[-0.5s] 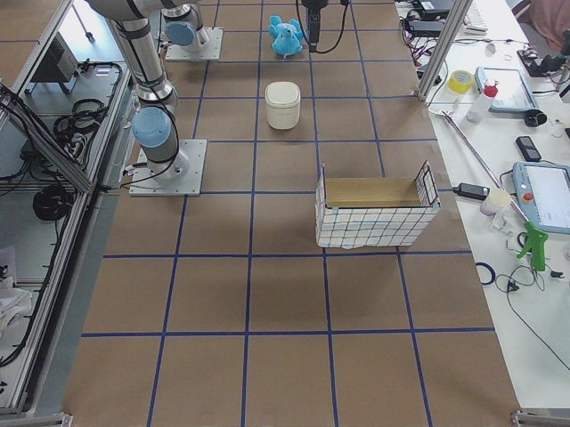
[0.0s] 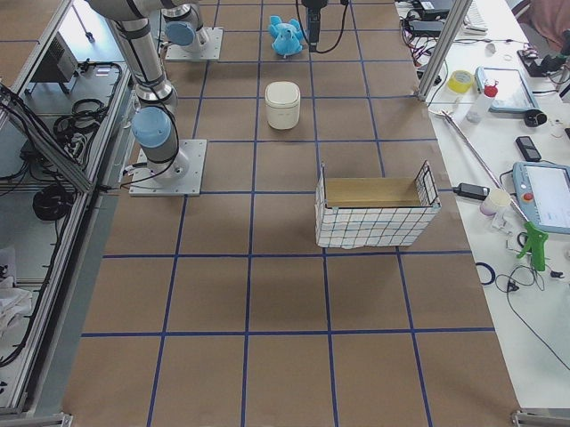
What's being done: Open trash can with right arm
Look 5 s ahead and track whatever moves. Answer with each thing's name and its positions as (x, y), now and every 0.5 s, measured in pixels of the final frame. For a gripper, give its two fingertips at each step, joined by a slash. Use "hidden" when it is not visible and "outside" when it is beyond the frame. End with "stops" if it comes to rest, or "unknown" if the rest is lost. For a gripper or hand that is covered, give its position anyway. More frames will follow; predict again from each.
black robot gripper: (311, 51)/(314, 51) (310, 51)/(314, 51) (309, 52)/(313, 52) (301, 65)/(305, 65) (292, 80)/(295, 80) (286, 90)/(289, 90) (282, 96)/(285, 96) (280, 99)/(283, 99) (290, 77)/(294, 77) (301, 55)/(305, 55) (306, 46)/(309, 46)

